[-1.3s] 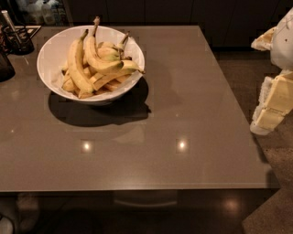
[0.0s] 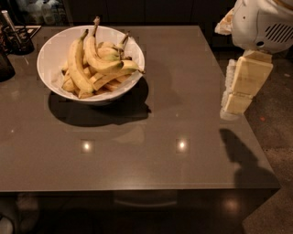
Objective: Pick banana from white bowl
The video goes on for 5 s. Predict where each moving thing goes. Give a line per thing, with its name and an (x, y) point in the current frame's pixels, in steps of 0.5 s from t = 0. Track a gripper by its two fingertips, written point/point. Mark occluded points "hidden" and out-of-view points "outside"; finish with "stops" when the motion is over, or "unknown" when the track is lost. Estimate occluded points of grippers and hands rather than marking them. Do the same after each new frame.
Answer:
robot gripper: (228, 117)/(217, 30) (193, 111)/(193, 30) (164, 101)/(168, 26) (156, 97)/(161, 24) (134, 93)/(139, 24) (123, 88)/(126, 23) (110, 85)/(114, 24) (100, 80)/(108, 24) (96, 76)/(106, 26) (95, 72)/(107, 30) (93, 71)/(104, 33)

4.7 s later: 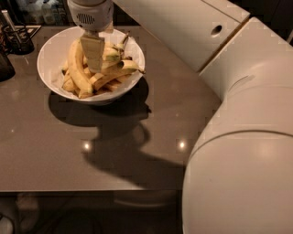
yellow banana with long stem: (100, 56) (100, 56) (100, 56) (100, 56) (100, 56) (102, 57) (103, 57) (101, 49) (103, 44) (110, 48) (117, 52)
robot gripper: (95, 71)/(107, 31) (92, 72)/(104, 35) (90, 75)/(102, 39) (91, 78)/(102, 45) (94, 75)/(103, 55) (95, 73)/(104, 56) (96, 72)/(104, 56) (99, 65)/(106, 49) (102, 59)/(108, 45) (110, 64)/(116, 49) (119, 69)/(125, 53)

